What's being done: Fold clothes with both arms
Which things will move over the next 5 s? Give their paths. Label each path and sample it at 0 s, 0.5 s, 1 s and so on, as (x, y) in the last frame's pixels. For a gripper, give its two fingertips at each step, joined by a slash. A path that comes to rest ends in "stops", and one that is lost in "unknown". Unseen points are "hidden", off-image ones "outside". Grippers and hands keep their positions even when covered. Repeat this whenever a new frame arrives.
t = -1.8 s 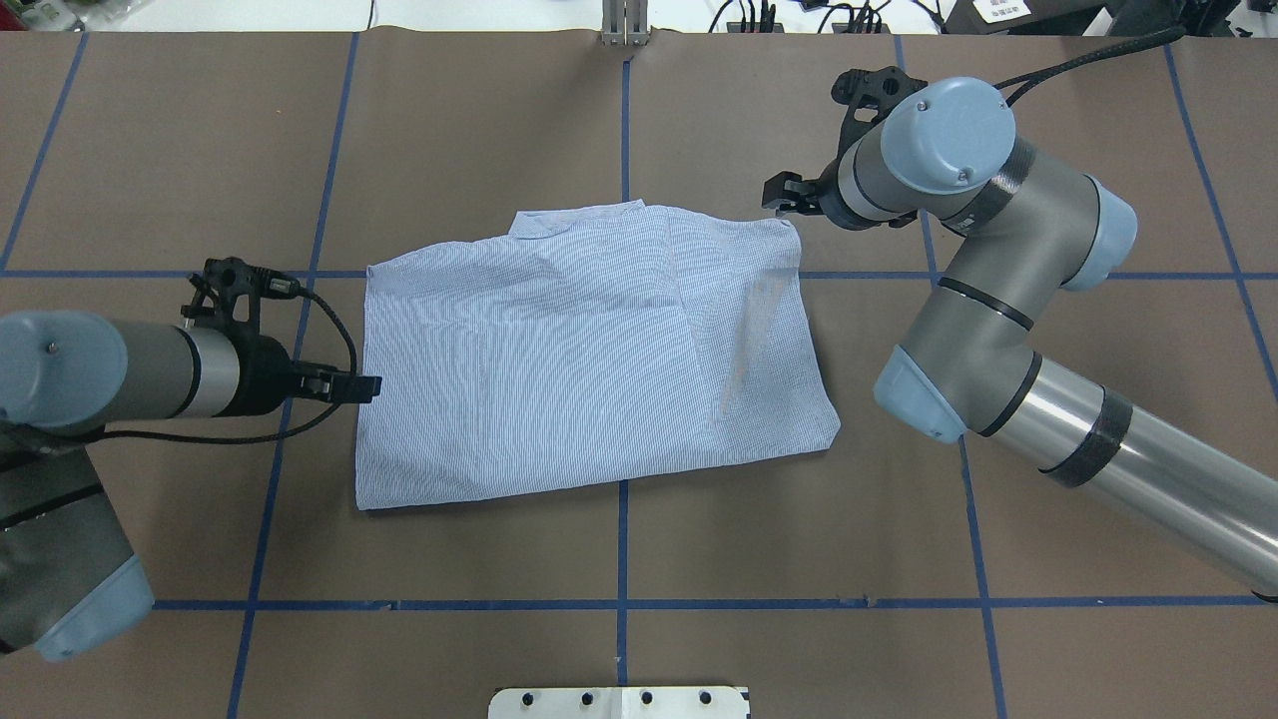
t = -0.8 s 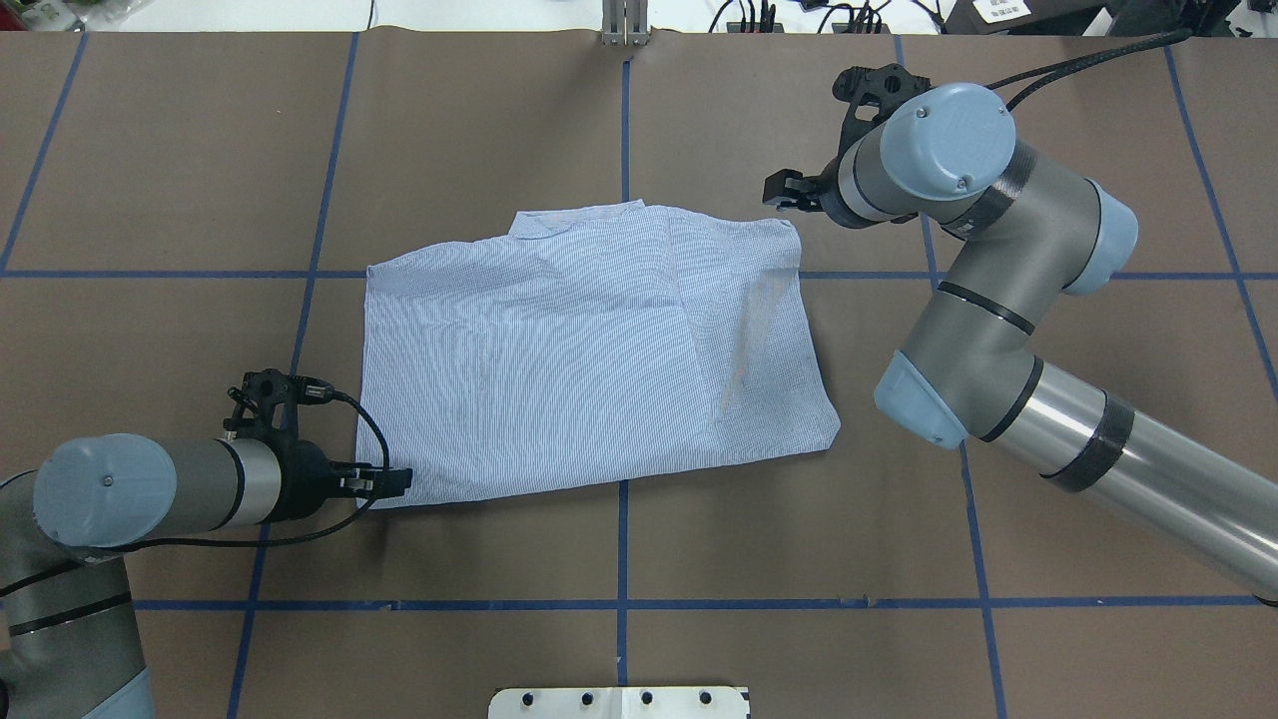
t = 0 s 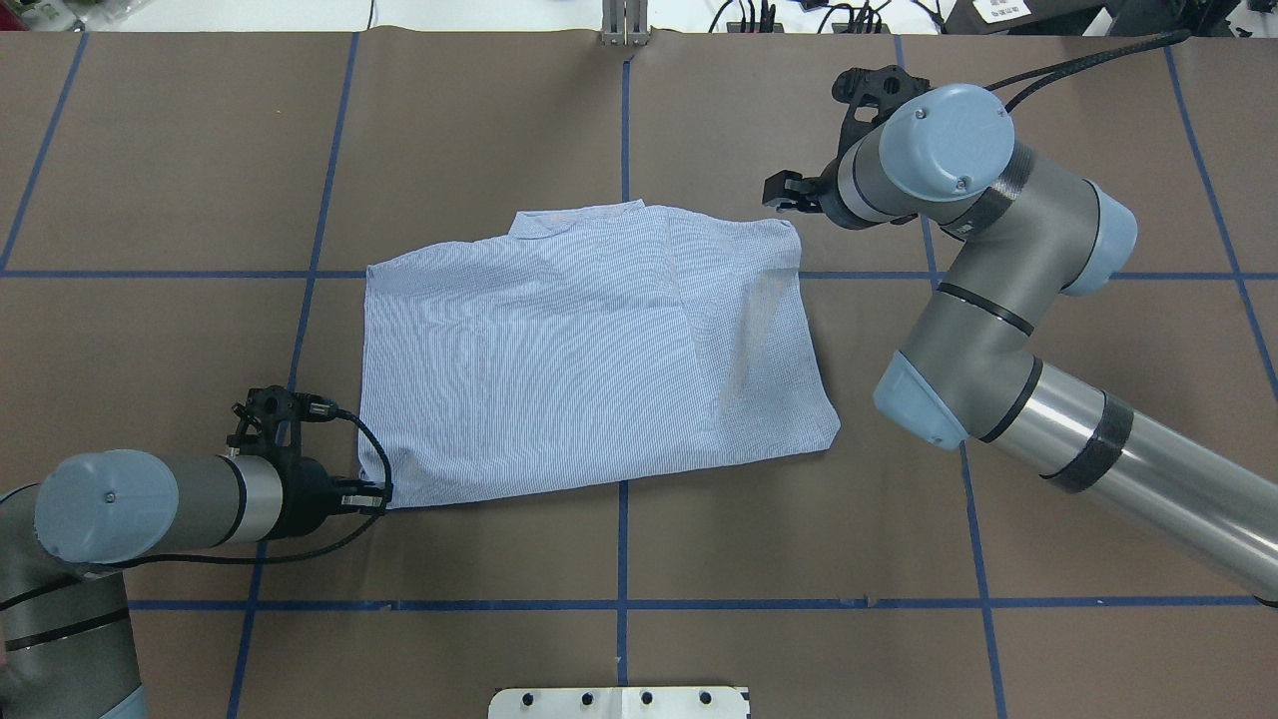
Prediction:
light blue striped shirt: (591, 359) (564, 342) (539, 312) (525, 271) (523, 268) stops
robot's left gripper: (389, 490)/(396, 491) (348, 423)/(349, 423) (329, 231)/(330, 231) (385, 102)/(386, 102) (363, 61)/(399, 73) (279, 90)/(345, 110) (268, 104)/(334, 124) stops
robot's right gripper: (782, 205)/(855, 216) (782, 208)/(855, 218) (779, 211)/(852, 221) (775, 212)/(848, 223) (749, 218)/(822, 235) (651, 278)/(719, 315) (605, 355)/(663, 401) (595, 364)/(651, 409) stops

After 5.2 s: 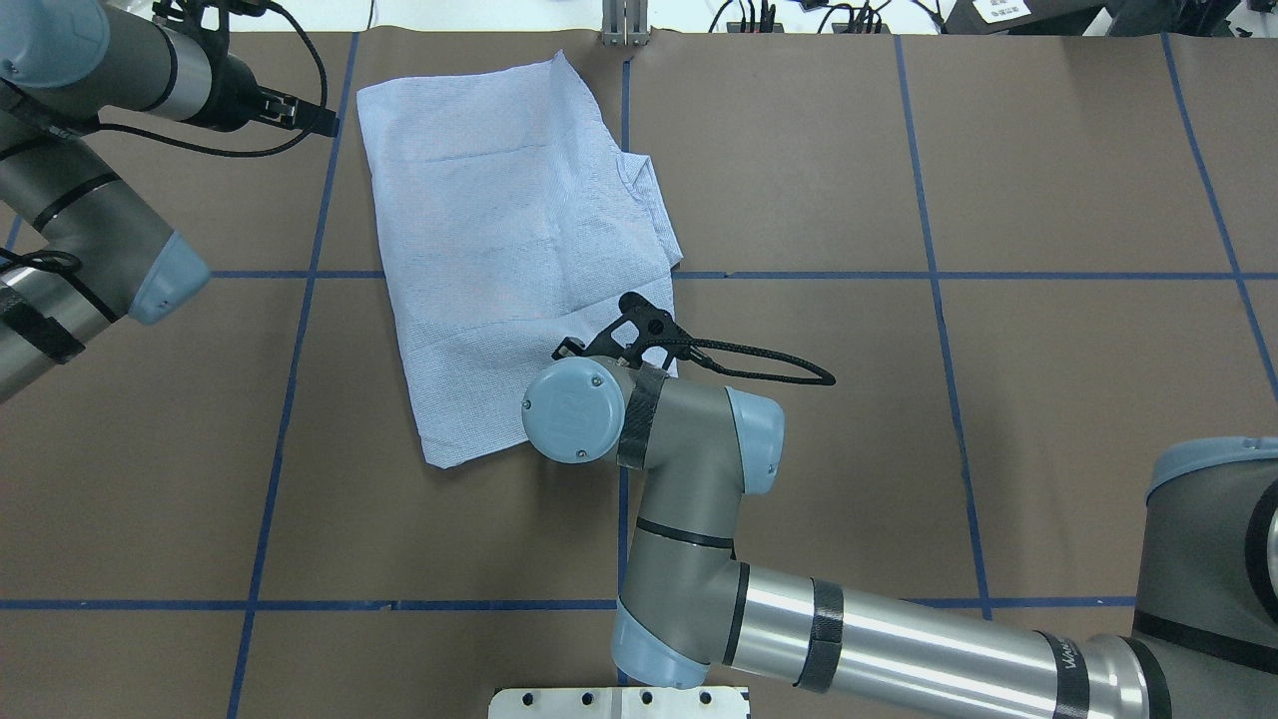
robot's left gripper: (271, 109)/(337, 128) (271, 110)/(337, 128) (271, 110)/(337, 128) (271, 110)/(337, 129) (270, 113)/(335, 131) (269, 113)/(335, 132) (269, 113)/(335, 132) (269, 113)/(335, 132) (269, 113)/(335, 132) (270, 112)/(336, 131) (317, 181)/(382, 185)
robot's right gripper: (597, 364)/(644, 403) (593, 367)/(633, 401) (598, 376)/(616, 392) (608, 380)/(613, 383) (615, 361)/(670, 392) (618, 360)/(680, 397) (618, 373)/(676, 409) (626, 379)/(673, 410) (633, 384)/(661, 404) (642, 386)/(643, 387) (667, 386)/(669, 387)

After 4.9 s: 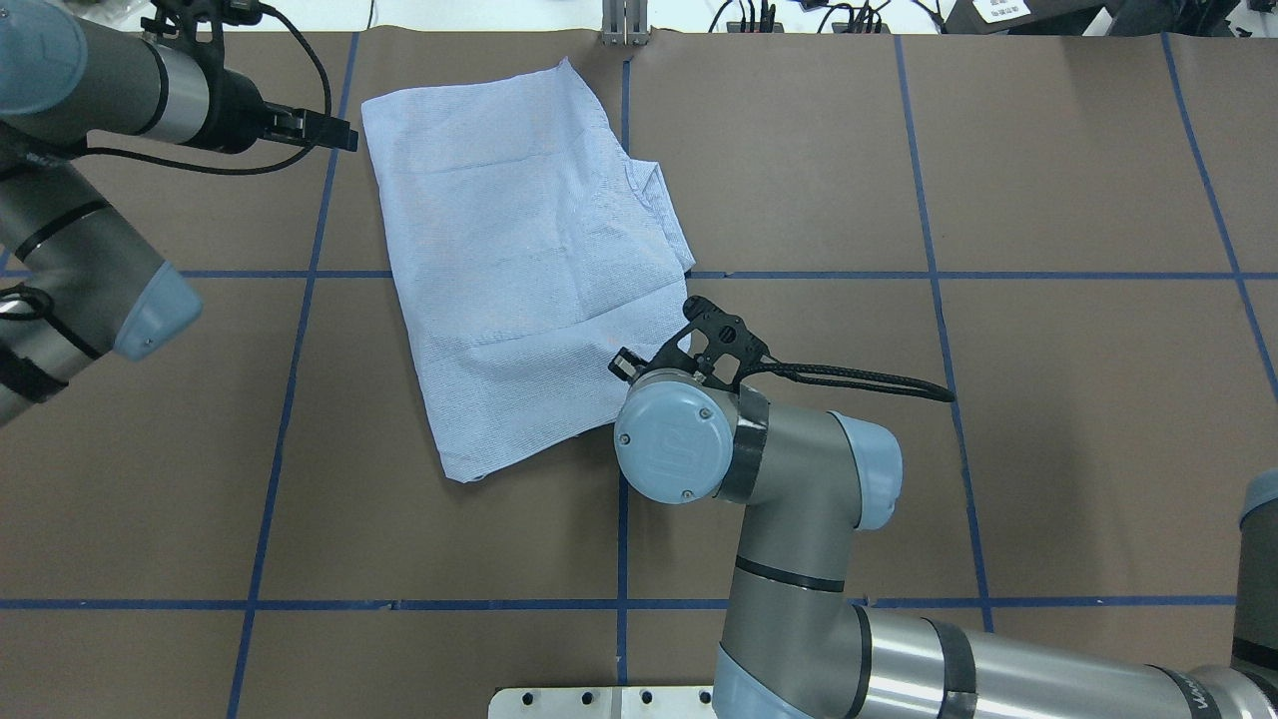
light blue striped shirt: (527, 272) (531, 278) (531, 278) (531, 278) (531, 278) (531, 278) (535, 285) (564, 332) (594, 386) stops
robot's left gripper: (295, 142)/(361, 151) (394, 336)/(459, 325) (434, 434)/(496, 413) (444, 459)/(504, 441) (457, 476)/(516, 459) (462, 481)/(517, 467) (496, 486)/(500, 484) (525, 483)/(526, 483) (532, 508)/(532, 508) (494, 424)/(494, 424) (473, 316)/(473, 316)
robot's right gripper: (662, 385)/(663, 386) (668, 390)/(669, 391) (669, 389)/(671, 390) (670, 389)/(671, 390) (669, 387)/(671, 388) (669, 387)/(670, 388) (668, 387)/(670, 388) (690, 414)/(692, 415) (725, 481)/(727, 482) (733, 456)/(735, 458) (684, 348)/(686, 349)

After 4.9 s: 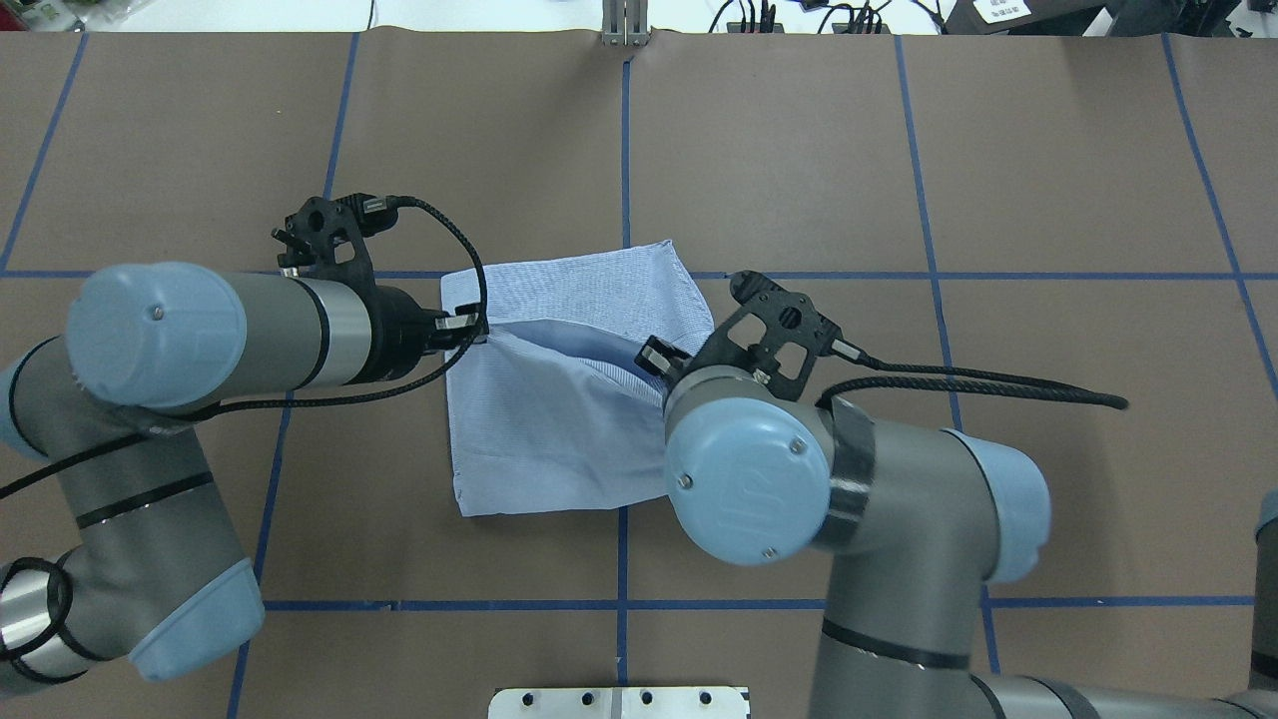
light blue striped shirt: (589, 385) (589, 373) (588, 358) (587, 345) stops
robot's left gripper: (482, 333)/(482, 333) (473, 290)/(474, 290) (469, 268)/(469, 268) (471, 259)/(471, 259) (466, 260)/(471, 259) (422, 233)/(477, 237) (263, 211)/(330, 237) outside/(41, 212) outside outside outside
robot's right gripper: (697, 373)/(699, 375) (642, 288)/(643, 289) (622, 241)/(624, 242) (632, 236)/(633, 237) (633, 232)/(649, 241) (663, 198)/(727, 218) (890, 188)/(970, 184) (1231, 194)/outside outside outside outside

